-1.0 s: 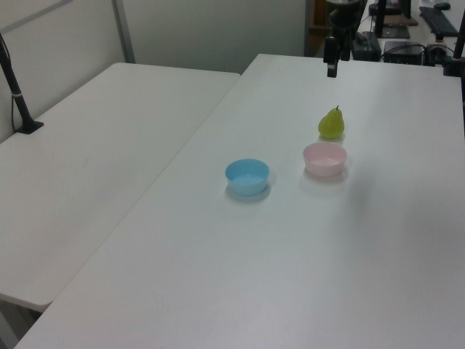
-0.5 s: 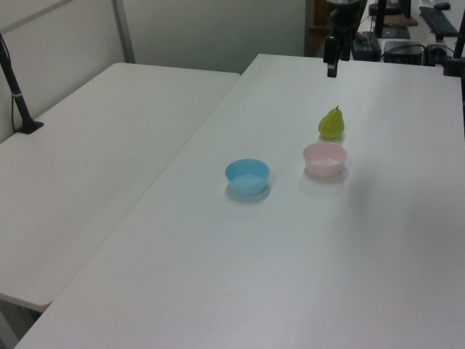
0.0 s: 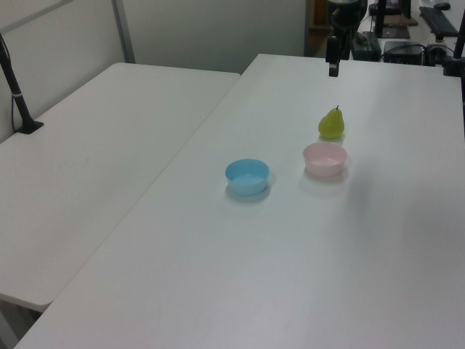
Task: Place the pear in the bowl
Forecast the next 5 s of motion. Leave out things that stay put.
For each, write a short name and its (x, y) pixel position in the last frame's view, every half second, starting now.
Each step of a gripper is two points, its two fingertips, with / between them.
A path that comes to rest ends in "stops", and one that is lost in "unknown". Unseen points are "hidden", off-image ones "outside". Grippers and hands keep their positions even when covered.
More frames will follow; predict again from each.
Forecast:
green pear: (331, 125) (331, 125) (331, 125) (331, 125) (331, 125) (331, 125) (332, 106) (340, 63) (329, 74) (332, 102) (329, 130)
gripper: (344, 61)/(334, 76) (349, 53)/(339, 67) (344, 68)/(337, 83) (334, 103)/(328, 118) (333, 116)/(328, 133) (333, 122)/(329, 136) (334, 104)/(330, 118) (343, 60)/(339, 73) (330, 75)/(326, 88) (333, 101)/(330, 115) (331, 128)/(329, 143)

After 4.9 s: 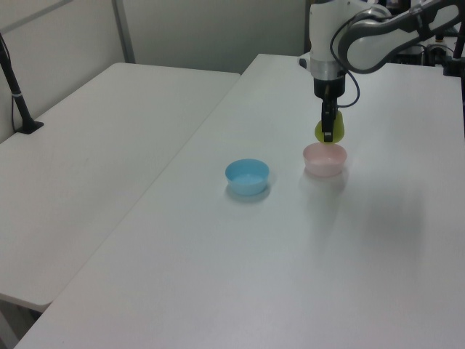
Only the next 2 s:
green pear: (330, 128) (326, 144) (326, 149) stops
gripper: (331, 125)/(328, 140) (326, 141)/(325, 156) (326, 145)/(324, 161) (324, 140)/(322, 159) (327, 98)/(322, 116)

